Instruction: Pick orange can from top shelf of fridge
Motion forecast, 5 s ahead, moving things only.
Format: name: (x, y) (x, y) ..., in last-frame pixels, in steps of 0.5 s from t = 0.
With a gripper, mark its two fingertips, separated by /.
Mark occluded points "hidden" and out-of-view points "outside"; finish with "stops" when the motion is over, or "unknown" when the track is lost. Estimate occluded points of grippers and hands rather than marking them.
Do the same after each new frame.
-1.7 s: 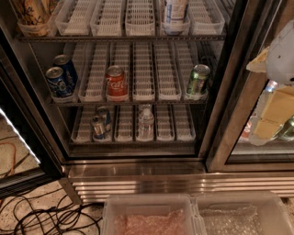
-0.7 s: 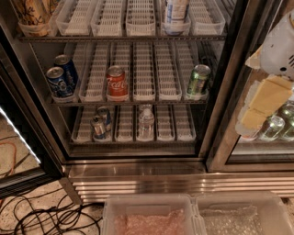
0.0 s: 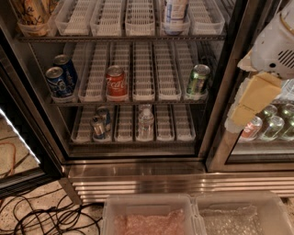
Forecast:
robot gripper with yellow fingers: (231, 128)/(239, 66) (196, 134)/(217, 67) (155, 123)/(188, 60) (141, 119)/(177, 57) (117, 109)/(156, 51) (95, 97)/(134, 43) (83, 84)/(123, 32) (72, 73)/(113, 26) (63, 67)/(104, 24) (55, 60)/(96, 20) (47, 53)/(88, 17)

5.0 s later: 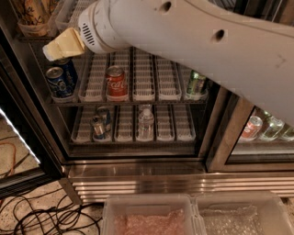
robot gripper with yellow fingers: (47, 53)/(88, 17) (35, 45)/(76, 13) (23, 37)/(63, 9) (14, 29)/(55, 6) (14, 21)/(54, 5) (10, 15)/(51, 4) (10, 12)/(49, 4) (12, 11)/(50, 5) (15, 10)/(49, 6) (18, 9)/(48, 6) (18, 10)/(47, 7)

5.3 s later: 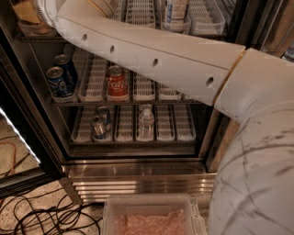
orange LaCroix can: (37, 14) (36, 14) (34, 10) (32, 6) (33, 5) (38, 5) (51, 6) (49, 8) (48, 17) (70, 40) (83, 49)
robot gripper with yellow fingers: (17, 10)/(47, 7) (17, 10)/(47, 7) (15, 6)/(45, 3) (14, 2)/(44, 0) (15, 2)/(45, 0) (21, 2)/(50, 0) (36, 2)/(64, 0) (32, 4)/(62, 2) (28, 10)/(61, 6) (50, 38)/(84, 31) (62, 47)/(97, 40)

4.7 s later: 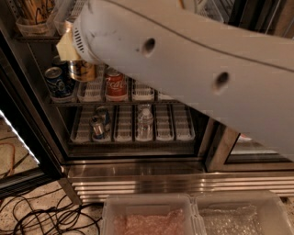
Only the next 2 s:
orange LaCroix can: (81, 50) (84, 49) (99, 67) (118, 94) (133, 124)
robot gripper with yellow fingers: (59, 48)/(94, 40) (63, 47)/(98, 40) (79, 64)/(114, 60) (101, 91)/(134, 90) (118, 119)/(149, 120)

